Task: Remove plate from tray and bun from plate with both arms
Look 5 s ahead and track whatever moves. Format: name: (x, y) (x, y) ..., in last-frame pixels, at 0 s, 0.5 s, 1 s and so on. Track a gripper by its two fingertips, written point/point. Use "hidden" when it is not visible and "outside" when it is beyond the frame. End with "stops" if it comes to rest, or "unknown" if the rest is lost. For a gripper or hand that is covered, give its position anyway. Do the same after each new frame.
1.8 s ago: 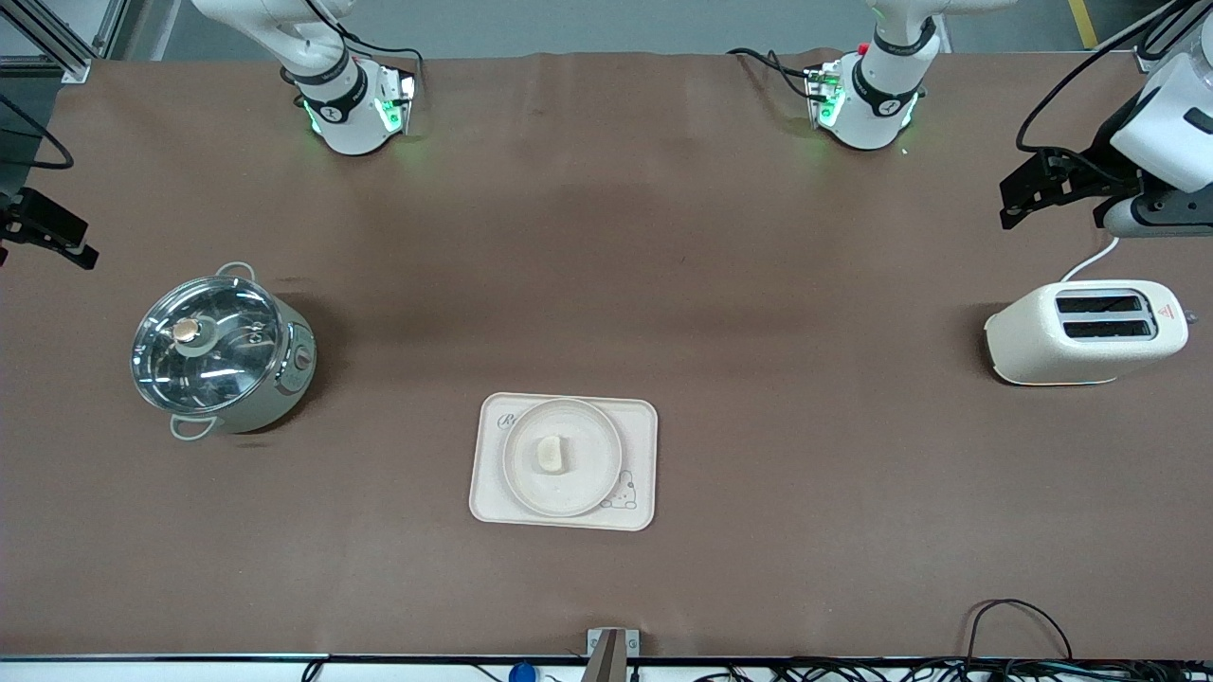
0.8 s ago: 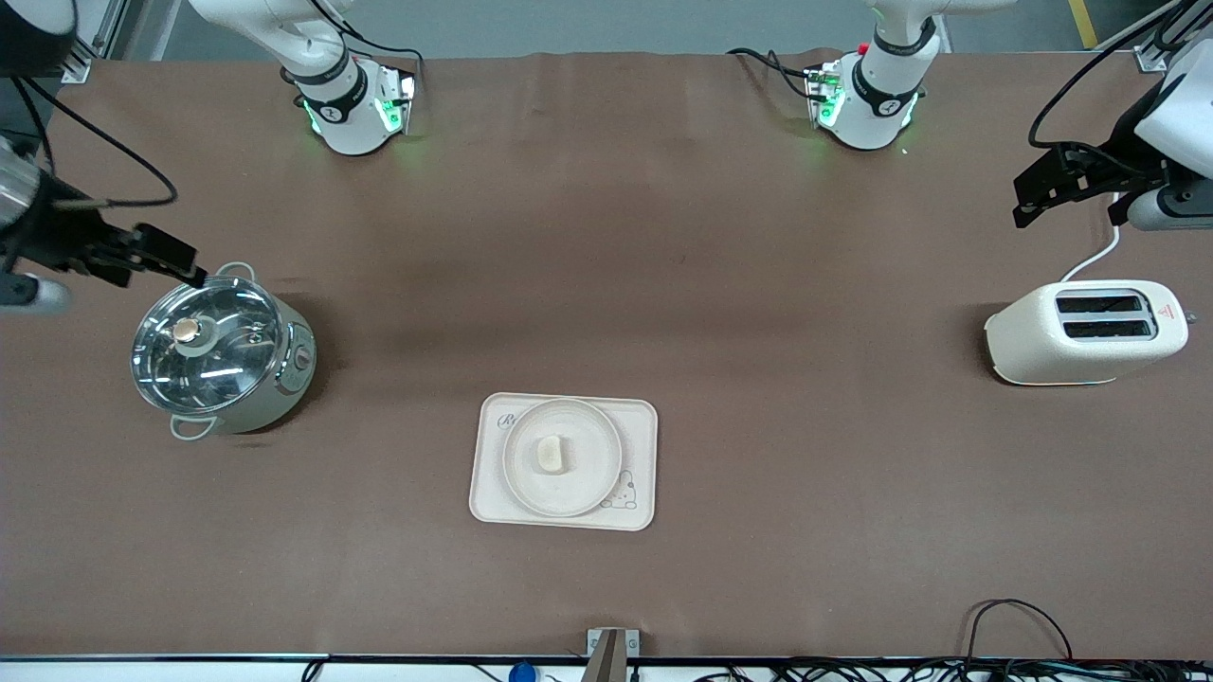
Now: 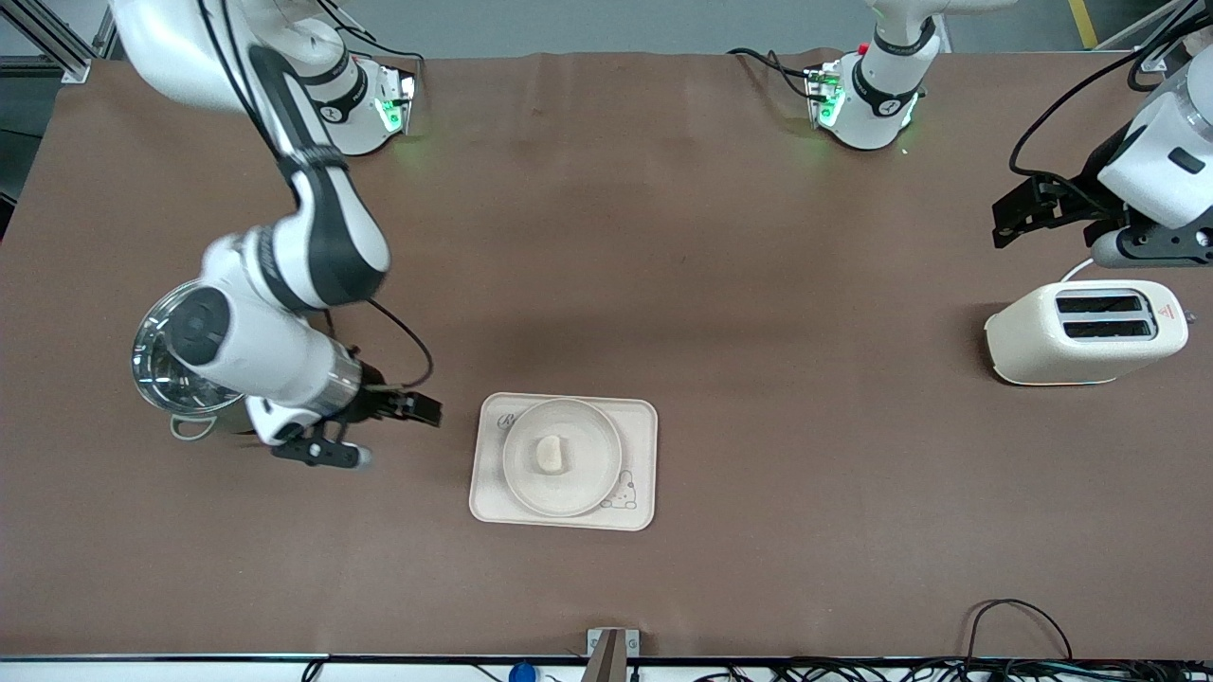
round cream plate: (561, 457) (561, 457) (561, 457) (561, 457) (561, 457) (568, 445) (578, 429) (588, 398) (578, 335) (565, 319) (563, 320)
small pale bun: (550, 455) (550, 455) (550, 455) (550, 455) (550, 455) (556, 444) (565, 431) (575, 402) (569, 339) (560, 326) (559, 330)
robot's left gripper: (1000, 241)/(1083, 240) (994, 243)/(1077, 243) (992, 248)/(1075, 248) (998, 248)/(1081, 247) (997, 248)/(1080, 247) (988, 250)/(1071, 250) (987, 255)/(1069, 255) (985, 257)/(1066, 257) (975, 260)/(1055, 260) (942, 263)/(1020, 267) (838, 296)/(909, 297)
robot's right gripper: (383, 414)/(436, 421) (437, 448)/(485, 455) (470, 452)/(512, 458) (490, 452)/(519, 456) (504, 455)/(517, 457) (510, 457)/(512, 457) (511, 459)/(513, 459) (531, 396)/(533, 396) (523, 327)/(525, 327) (509, 318)/(519, 318) (492, 324)/(534, 323)

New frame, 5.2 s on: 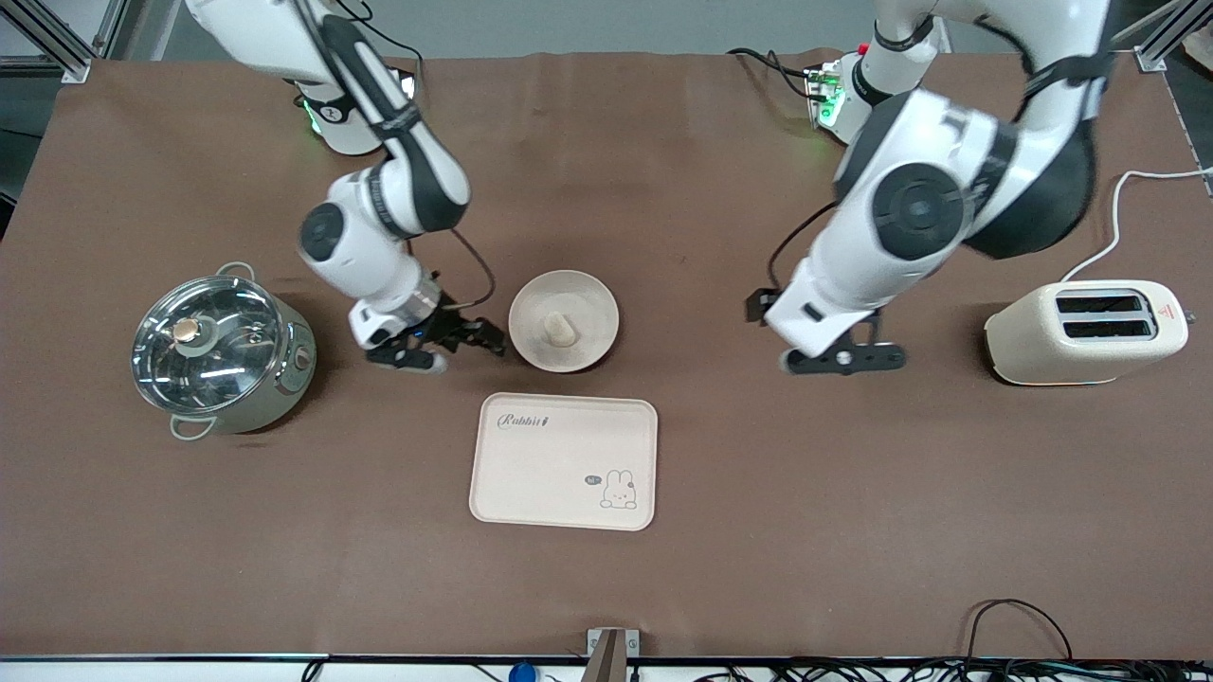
small pale bun: (559, 330) (559, 330) hidden hidden hidden hidden hidden hidden (847, 417) stops
robot's left gripper: (764, 319)/(830, 315) (652, 341)/(709, 326) (584, 348)/(629, 322) (545, 337)/(580, 313) (540, 335)/(567, 319) (557, 336)/(569, 328) (647, 367)/(660, 356) (801, 409)/(814, 397) (835, 425)/(849, 413) (834, 446)/(872, 413) (905, 427)/(961, 396)
robot's right gripper: (457, 348)/(500, 352) (309, 359)/(360, 355) (94, 248)/(172, 242) outside/(71, 209) outside/(84, 226) outside/(86, 226) outside/(85, 227) outside/(88, 227) outside/(88, 227) (5, 226)/(94, 228) (28, 231)/(113, 231)

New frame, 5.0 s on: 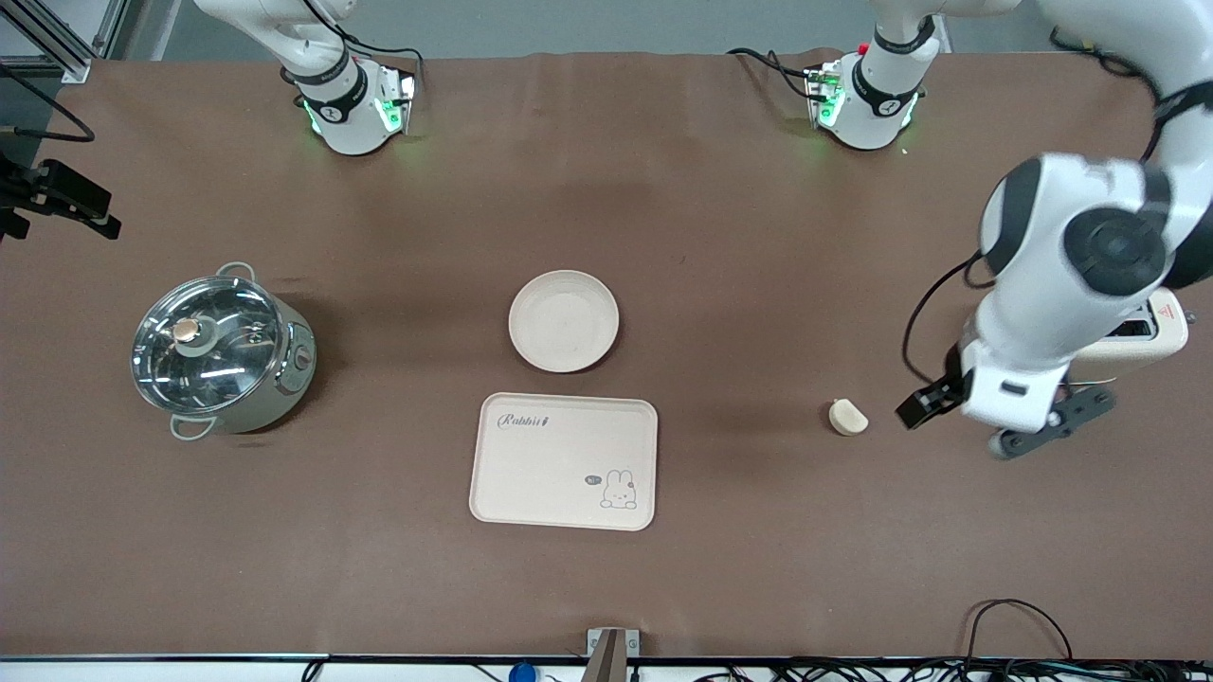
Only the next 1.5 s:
robot's left gripper: (913, 421)/(971, 391) (1001, 311)/(1083, 296) (1026, 240)/(1109, 234) (1019, 202)/(1101, 199)

